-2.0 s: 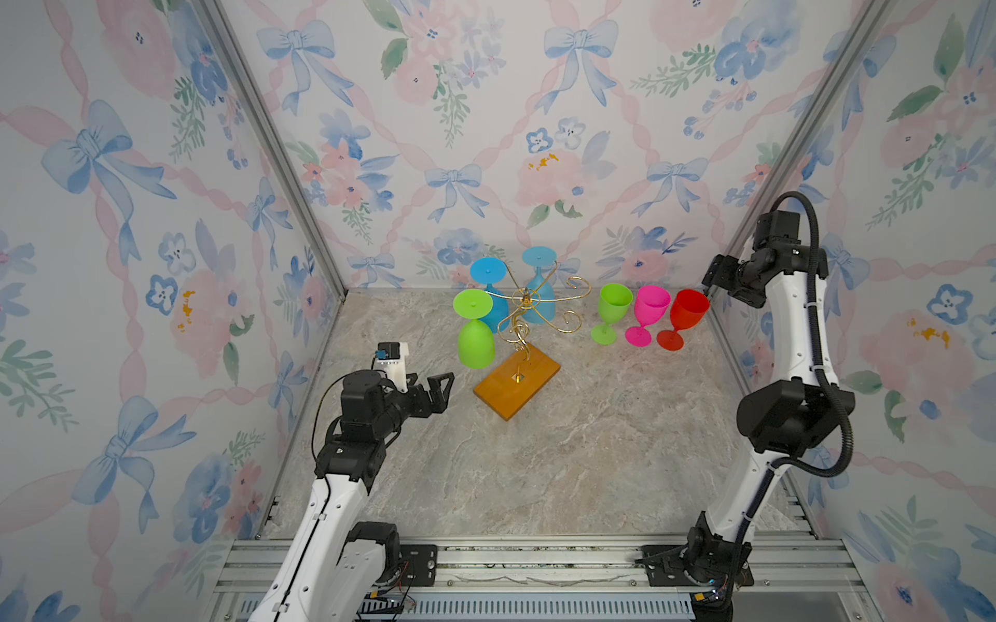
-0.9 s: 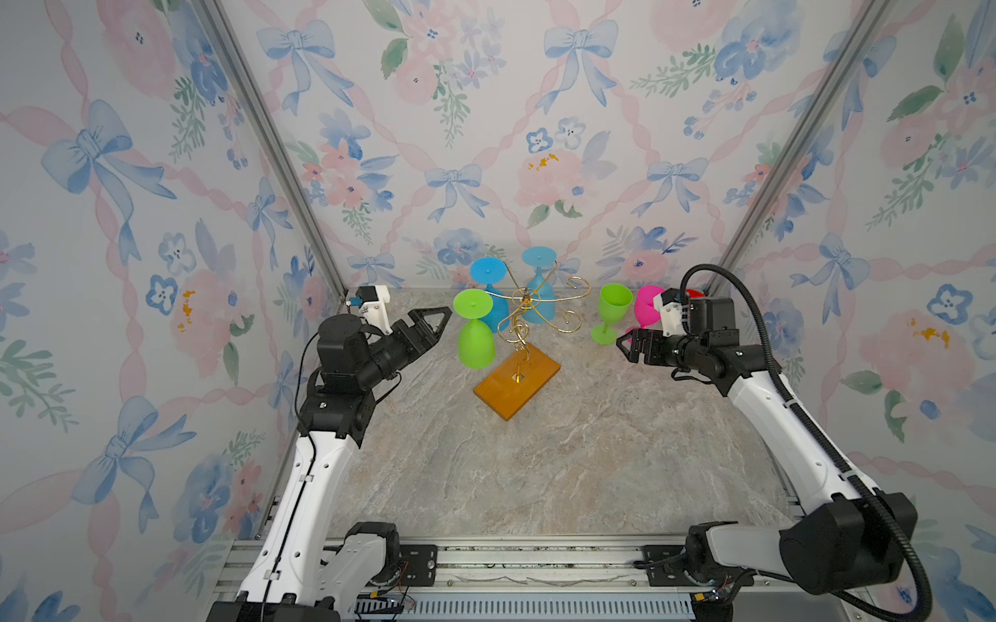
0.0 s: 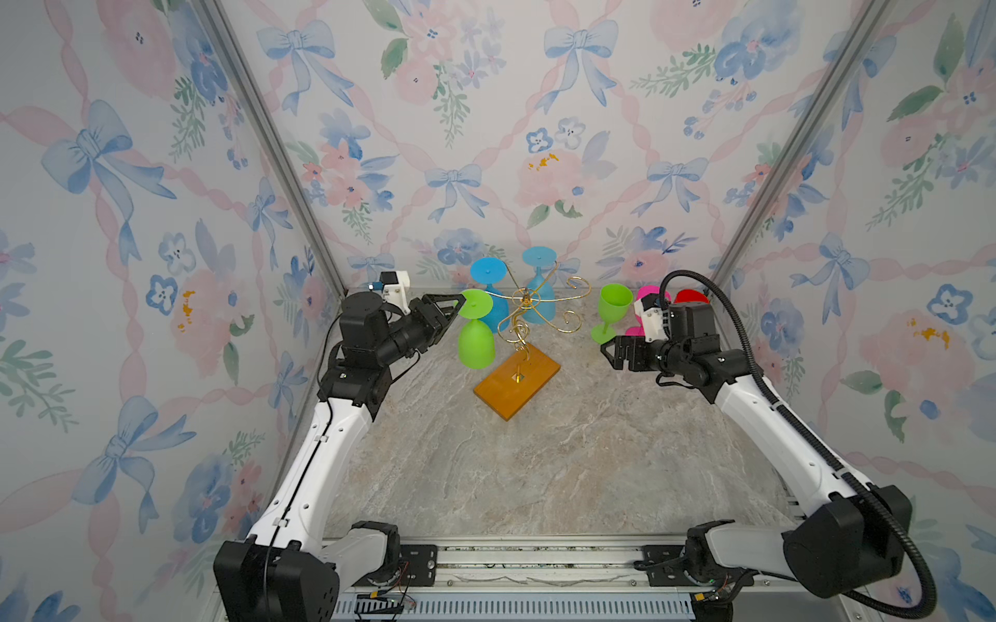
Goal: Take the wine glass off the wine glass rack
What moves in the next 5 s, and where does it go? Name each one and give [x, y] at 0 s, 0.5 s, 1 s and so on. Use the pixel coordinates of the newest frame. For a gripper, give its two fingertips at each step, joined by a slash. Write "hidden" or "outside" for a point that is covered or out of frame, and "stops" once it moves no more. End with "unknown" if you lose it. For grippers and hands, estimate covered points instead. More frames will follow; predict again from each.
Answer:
green wine glass: [475, 330] [472, 326] [475, 319] [475, 319] [473, 319] [472, 316] [476, 314] [485, 313] [488, 320] [478, 333] [482, 365]
robot's left gripper: [457, 310]/[463, 298] [462, 307]/[464, 303] [463, 305]/[464, 304] [460, 304]/[460, 302] [457, 302]/[458, 301] [456, 298]/[457, 297] [461, 292]/[462, 291] [474, 294]/[474, 293] [475, 302]/[476, 301] [464, 318]/[465, 317] [461, 357]/[461, 357]

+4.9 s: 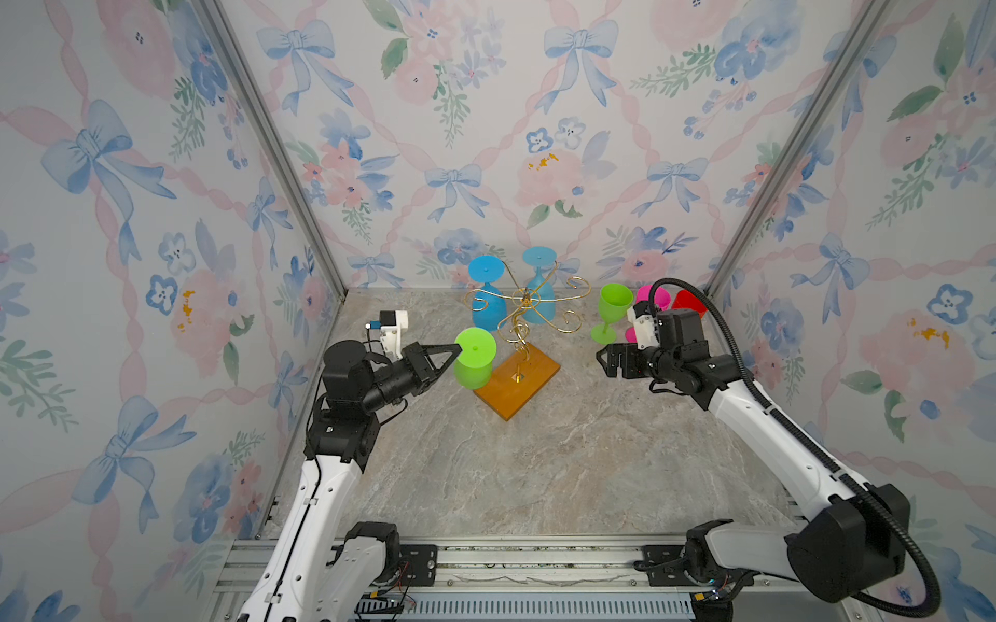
green wine glass: [475, 358] [510, 393] [558, 414] [578, 418] [572, 431] [556, 433] [537, 438] [529, 431] [530, 428] [529, 424] [545, 409]
robot's left gripper: [458, 349]/[459, 348] [493, 388]/[494, 388] [554, 420]/[555, 421] [584, 450]/[584, 452] [566, 488]/[566, 491] [542, 480]/[542, 481] [514, 479]/[513, 480] [508, 473]/[508, 474] [508, 471]/[508, 471] [511, 467]/[508, 471] [520, 452]/[510, 474]
robot's right gripper: [597, 356]/[632, 353] [601, 352]/[636, 350] [631, 350]/[670, 357] [634, 354]/[673, 364] [601, 369]/[637, 373] [579, 388]/[609, 390] [564, 398]/[586, 401] [549, 409]/[565, 410] [549, 408]/[556, 410] [552, 408]/[553, 408] [569, 400]/[569, 400]

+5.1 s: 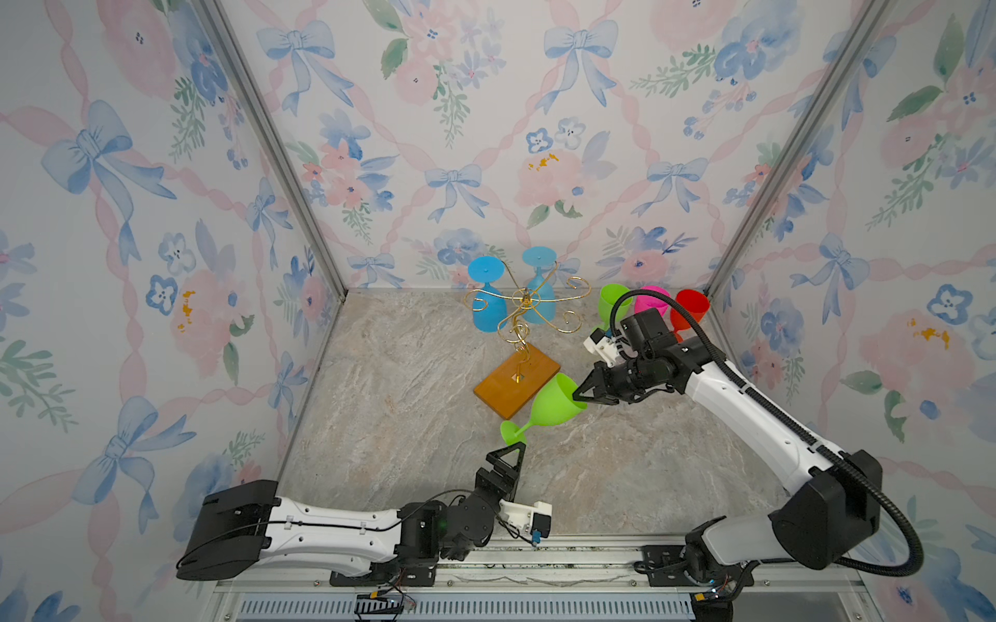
green wine glass: [549, 406] [590, 385] [608, 361] [604, 347] [594, 343] stops
robot's left gripper: [524, 445]/[518, 471] [530, 414]/[552, 449] [465, 374]/[510, 393] [448, 375]/[491, 387] [445, 376]/[487, 387] [440, 375]/[484, 386] [438, 373]/[483, 383] [426, 363]/[472, 370] [410, 344]/[455, 343] [408, 303]/[446, 296] [438, 277]/[462, 267]
robot's right gripper: [575, 397]/[575, 397] [620, 381]/[620, 381] [635, 352]/[636, 352] [629, 334]/[630, 334] [613, 328]/[614, 328] [607, 333]/[609, 333] [600, 329]/[607, 329] [600, 324]/[629, 326] [612, 338]/[650, 343] [609, 341]/[645, 345] [604, 347]/[638, 350]

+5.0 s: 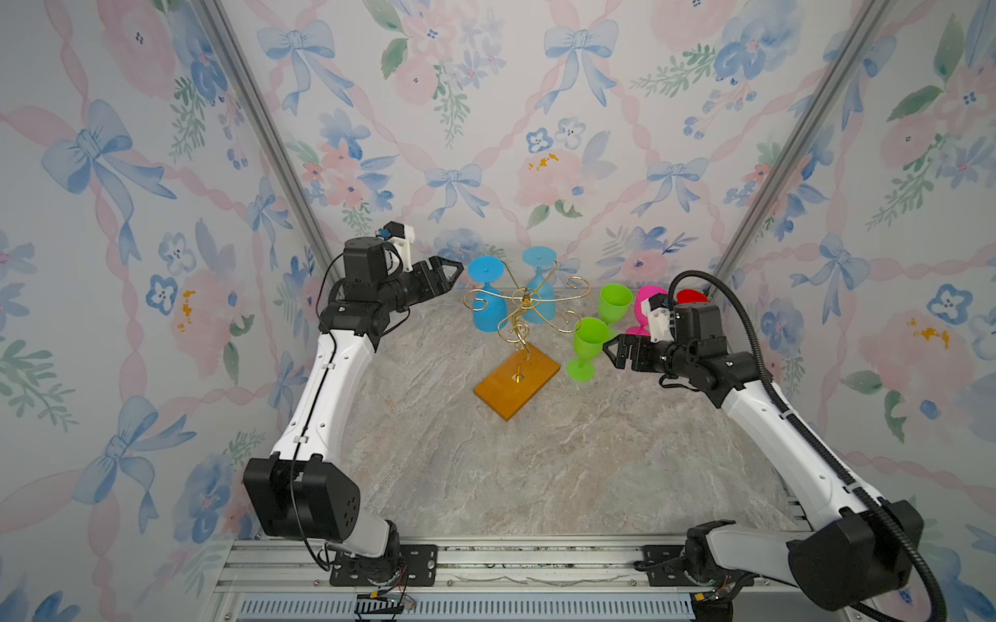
bright blue wine glass: [489, 295] [489, 295] [489, 295] [490, 294] [482, 289] [478, 284] [479, 280] [479, 275] [481, 280] [483, 284] [471, 287]
robot's left gripper: [438, 277]/[461, 267] [453, 277]/[470, 265] [471, 276]/[480, 267] [474, 273]/[478, 269] [477, 267]/[477, 266] [477, 265]/[478, 264] [475, 260]/[476, 259] [476, 251]/[477, 250] [491, 255]/[491, 254] [486, 267]/[486, 266] [468, 269]/[469, 268]

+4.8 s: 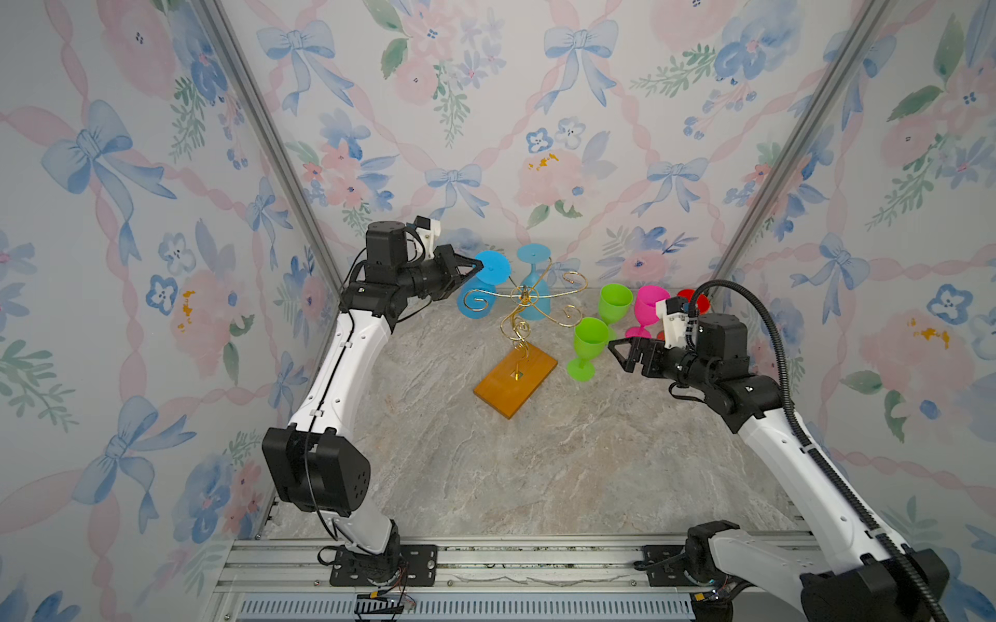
bright blue wine glass: [482, 286] [453, 287] [422, 308] [434, 358] [485, 391] [526, 409] [564, 423] [578, 425] [565, 413] [555, 408] [549, 413]
robot's left gripper: [480, 266]/[481, 265] [451, 271]/[452, 270] [424, 291]/[425, 290] [446, 344]/[448, 343] [488, 382]/[489, 382] [552, 428]/[554, 428] [594, 445]/[596, 447] [589, 471]/[590, 474] [566, 459]/[566, 460] [550, 453]/[549, 454] [537, 459]/[537, 460]
robot's right gripper: [611, 344]/[641, 348] [610, 344]/[640, 348] [610, 344]/[640, 349] [609, 342]/[639, 347] [605, 339]/[633, 346] [604, 340]/[632, 347] [604, 345]/[633, 353] [605, 349]/[634, 357] [594, 354]/[625, 361] [573, 364]/[598, 366] [571, 366]/[592, 368]

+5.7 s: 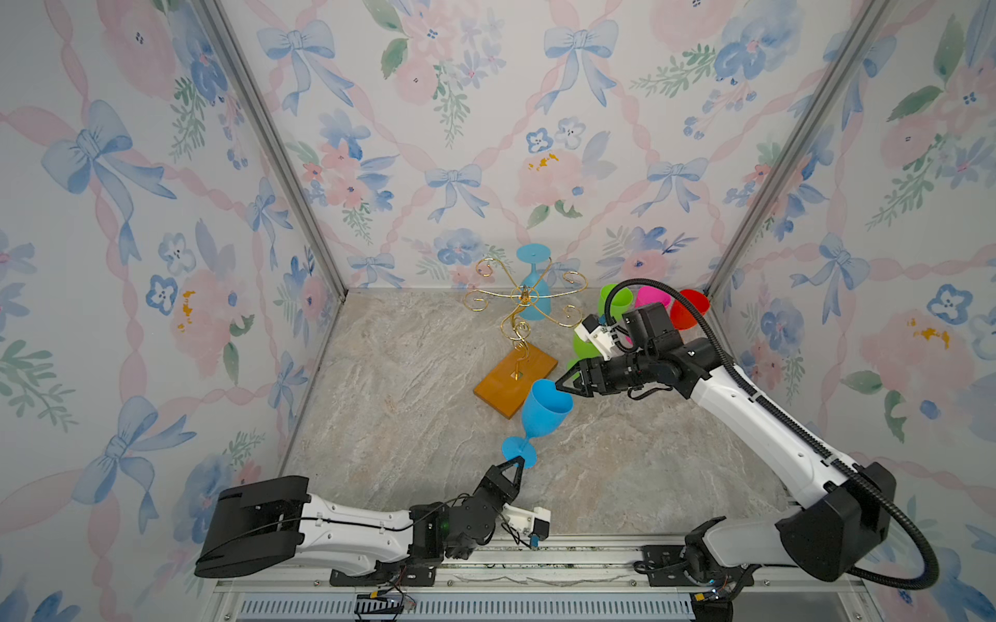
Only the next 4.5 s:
bright blue wine glass: [540, 420] [543, 420] [545, 420] [546, 420] [546, 419] [555, 403] [567, 384] [594, 376] [627, 382] [643, 373]
robot's left gripper: [523, 459]/[522, 459] [524, 458]/[524, 459] [525, 458]/[524, 458] [524, 457]/[523, 457] [523, 456]/[523, 457] [526, 452]/[519, 458] [526, 444]/[517, 459] [510, 407]/[524, 430] [441, 357]/[485, 377] [418, 356]/[462, 366]
robot's right gripper: [557, 386]/[574, 385] [560, 385]/[571, 383] [565, 390]/[572, 389] [568, 392]/[571, 392] [570, 392]/[571, 392] [573, 389]/[574, 389] [593, 368]/[593, 368] [627, 360]/[627, 360] [658, 370]/[659, 370] [676, 357]/[677, 357]

